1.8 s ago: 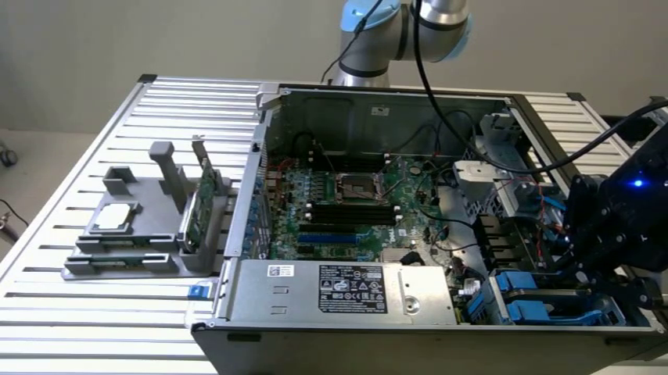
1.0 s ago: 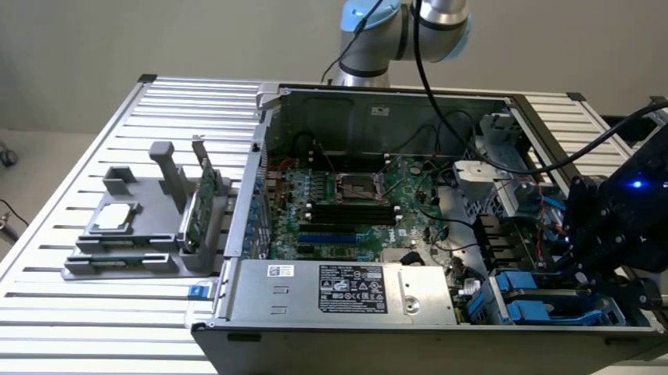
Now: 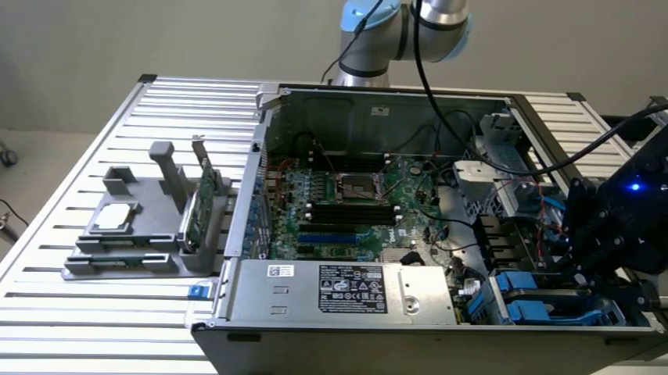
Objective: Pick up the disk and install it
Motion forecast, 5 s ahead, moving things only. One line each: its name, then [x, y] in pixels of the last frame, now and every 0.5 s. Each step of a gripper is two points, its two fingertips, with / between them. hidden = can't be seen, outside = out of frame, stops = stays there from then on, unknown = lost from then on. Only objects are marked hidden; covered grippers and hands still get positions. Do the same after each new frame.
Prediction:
gripper: [562, 285]/[559, 279] [563, 289]/[558, 275] [573, 286]/[564, 265] [581, 278]/[571, 257] [585, 270]/[575, 249] [574, 267]/[565, 246] [553, 267]/[544, 246] [548, 266]/[539, 245] stops

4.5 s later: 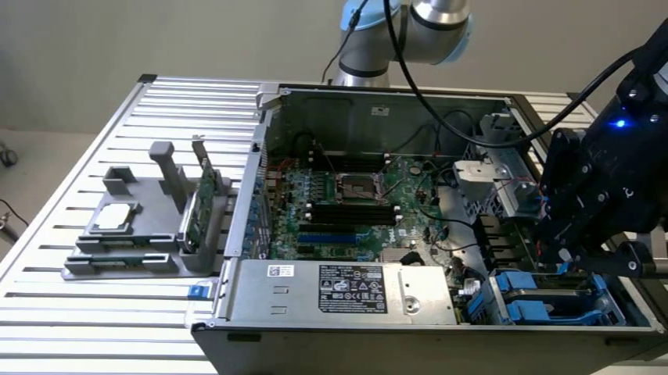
gripper: [548, 266]/[539, 245] [547, 265]/[539, 244] [544, 257]/[536, 237] [556, 255]/[547, 234] [558, 257]/[549, 237] stops

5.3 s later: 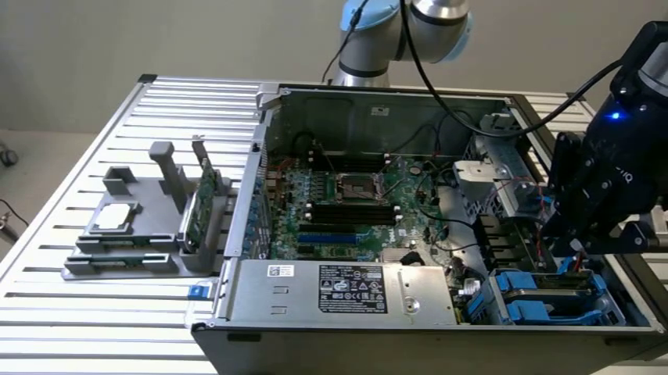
gripper: [559, 260]/[550, 241] [559, 260]/[550, 243] [556, 255]/[553, 250] [555, 256]/[553, 250] [556, 258]/[553, 253] [558, 267]/[555, 261] [557, 275]/[553, 269] stops

